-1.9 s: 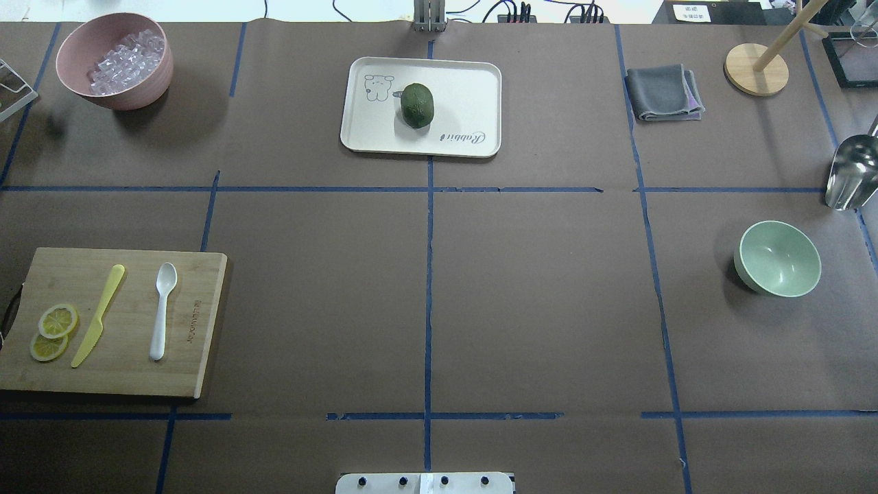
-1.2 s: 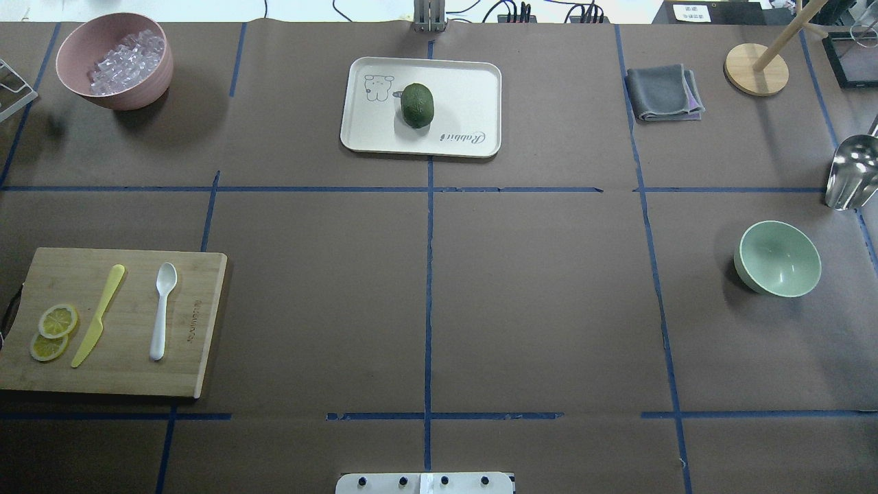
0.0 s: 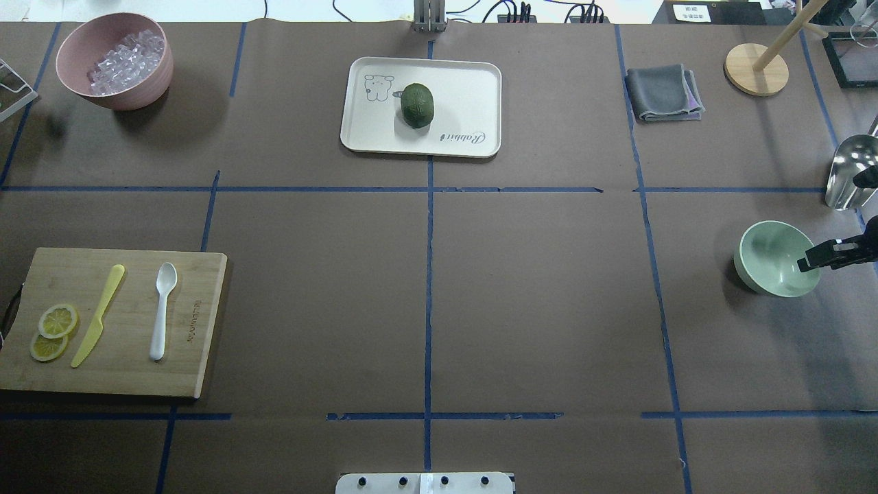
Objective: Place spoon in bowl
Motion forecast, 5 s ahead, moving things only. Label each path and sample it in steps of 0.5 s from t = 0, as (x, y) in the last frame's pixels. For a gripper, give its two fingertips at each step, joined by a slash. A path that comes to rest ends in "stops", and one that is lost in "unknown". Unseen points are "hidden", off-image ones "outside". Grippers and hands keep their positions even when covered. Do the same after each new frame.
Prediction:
green bowl: (778, 259) (773, 261) (746, 244) (607, 231) (491, 245) (430, 274) (418, 280) stops
robot's right gripper: (796, 266)/(833, 263) (800, 263)/(808, 262) (760, 236)/(762, 236) (629, 221)/(631, 221) (504, 262)/(507, 263) (460, 290)/(462, 291) (452, 294)/(456, 296) (440, 278)/(476, 289) (475, 231)/(527, 244) (619, 159)/(675, 159) (822, 175)/outside

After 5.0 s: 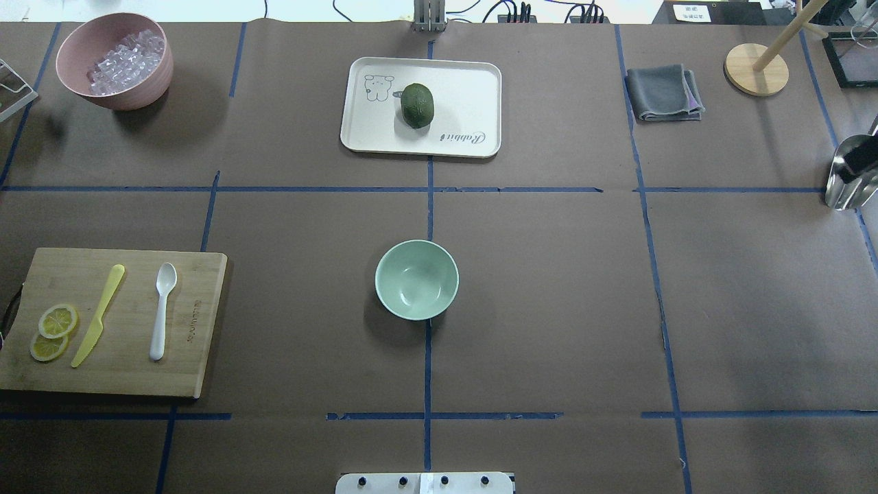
white plastic spoon: (162, 309) (162, 309) (162, 309) (162, 309) (162, 309) (162, 309) (162, 309) (162, 309) (173, 305) (194, 299) (216, 292)
robot's left gripper: outside outside outside/(5, 182) (42, 222)/(96, 220) (107, 272)/(160, 270) (127, 298)/(176, 297) (136, 304)/(173, 304) (144, 309)/(172, 309) (156, 309)/(164, 309) (161, 307)/(169, 307) (224, 288)/(232, 290)
robot's right gripper: (841, 180)/outside outside outside outside outside outside outside outside stops

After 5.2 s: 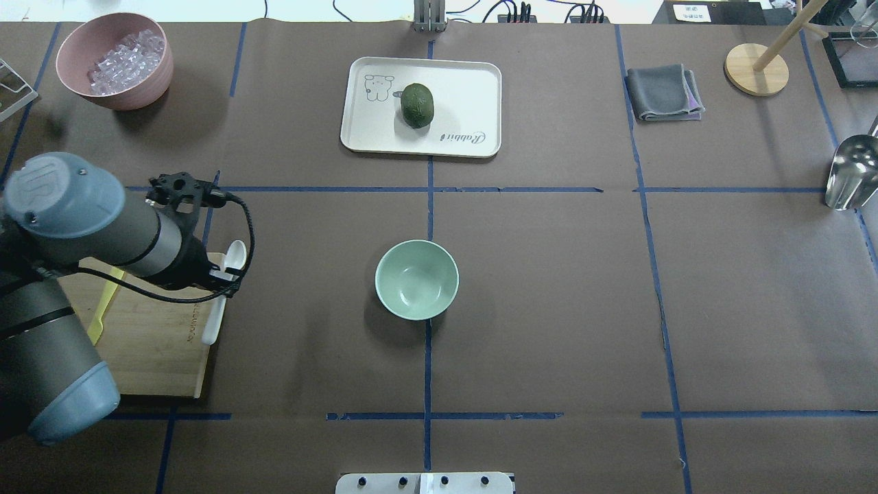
white plastic spoon: (224, 290) (312, 292) (401, 294) (405, 295) stops
robot's left gripper: (265, 285)/(273, 288) (373, 271)/(381, 274) (397, 286)/(405, 289) (397, 288)/(421, 296) (357, 252)/(408, 266) (240, 210)/(290, 227) (59, 199)/(112, 220) outside outside outside outside

